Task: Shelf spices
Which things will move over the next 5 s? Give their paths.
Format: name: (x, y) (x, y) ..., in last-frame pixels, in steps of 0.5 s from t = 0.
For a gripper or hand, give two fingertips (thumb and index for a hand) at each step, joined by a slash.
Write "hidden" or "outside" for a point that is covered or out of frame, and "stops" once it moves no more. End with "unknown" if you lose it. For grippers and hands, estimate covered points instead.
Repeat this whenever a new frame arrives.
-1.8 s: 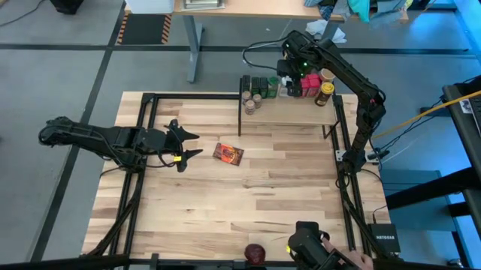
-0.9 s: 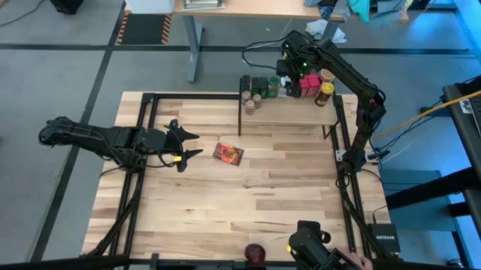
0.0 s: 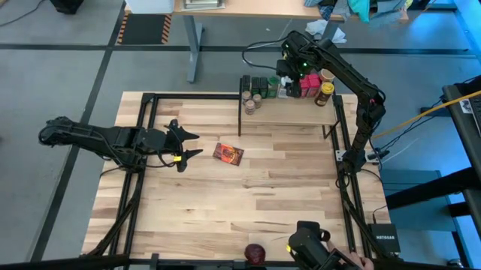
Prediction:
human hand: (320, 251)/(327, 241) (325, 251)/(331, 231) (327, 256)/(331, 235) (325, 255)/(330, 243) (323, 253)/(329, 241) (322, 251)/(327, 239) outside outside outside outside outside

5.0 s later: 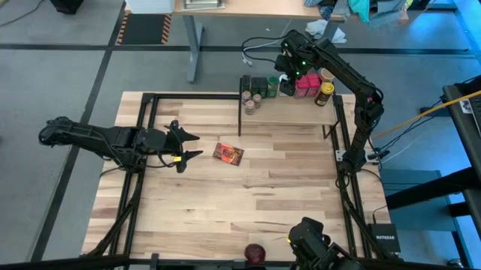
robot's right gripper: (281, 87)/(285, 77) (281, 87)/(285, 77) (281, 89)/(286, 75) (282, 83)/(288, 67) (282, 80)/(288, 65) (287, 94)/(293, 79) (295, 99)/(300, 86) (294, 97)/(301, 83) (286, 90)/(295, 78) (285, 81)/(295, 71) (281, 82)/(290, 73)

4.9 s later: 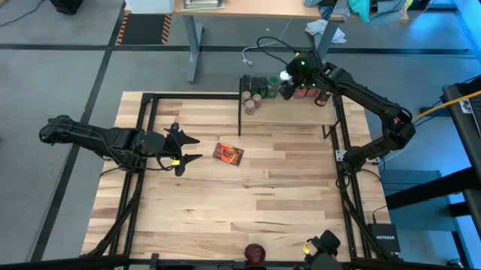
robot's left gripper: (200, 142)/(202, 155) (200, 142)/(202, 155) (200, 142)/(202, 154) (200, 142)/(202, 155) (200, 142)/(202, 155) (200, 142)/(203, 154) (200, 142)/(203, 154) (200, 142)/(202, 154) (200, 142)/(203, 155) (203, 145)/(205, 158) (204, 151)/(204, 164)
robot's right gripper: (281, 83)/(290, 75) (279, 78)/(288, 69) (278, 79)/(287, 70) (279, 79)/(286, 72) (281, 79)/(289, 74) (281, 82)/(290, 77) (280, 83)/(291, 77) (279, 79)/(293, 71) (280, 87)/(293, 77) (256, 138)/(262, 119) (250, 179)/(248, 157)

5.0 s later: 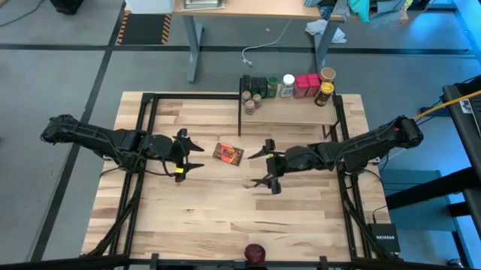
orange seasoning packet: (228, 154) (228, 154) (228, 154) (228, 154) (229, 160) (229, 173) (230, 173) (230, 174) (230, 175) (231, 175) (234, 171)
robot's left gripper: (204, 151)/(204, 164) (208, 152)/(209, 165) (214, 140)/(217, 151) (220, 142)/(223, 153) (220, 153)/(222, 163) (219, 161)/(220, 172) (221, 156)/(223, 167) (221, 160)/(224, 170) (223, 161)/(225, 171) (224, 158)/(225, 169) (221, 151)/(223, 163)
robot's right gripper: (250, 179)/(248, 157) (249, 177)/(248, 156) (244, 173)/(245, 155) (239, 171)/(241, 155) (239, 170)/(241, 154) (239, 170)/(242, 154) (240, 188)/(238, 171) (238, 180)/(238, 163) (238, 180)/(237, 168) (237, 175)/(237, 174) (244, 166)/(244, 166)

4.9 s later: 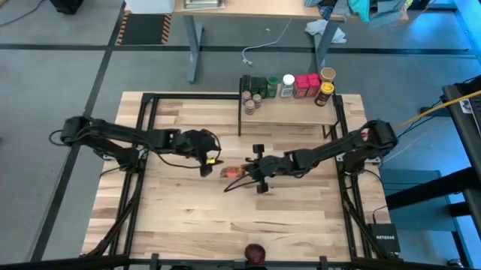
orange seasoning packet: (234, 172) (235, 170) (241, 169) (243, 170) (242, 173) (241, 175) (239, 176) (239, 176) (243, 174) stops
robot's left gripper: (221, 150)/(223, 161) (223, 161)/(224, 172) (226, 166)/(228, 176) (234, 163)/(235, 174) (235, 166)/(236, 176) (234, 166)/(235, 177) (233, 166)/(235, 177) (235, 175)/(235, 185) (239, 170)/(240, 181) stops
robot's right gripper: (242, 169)/(242, 168) (244, 164)/(244, 164) (242, 165)/(242, 165) (244, 167)/(244, 167) (239, 170)/(239, 170) (240, 173)/(240, 172) (247, 171)/(246, 163) (249, 169)/(250, 161) (239, 158)/(241, 150) (255, 163)/(257, 155) (249, 183)/(253, 176)

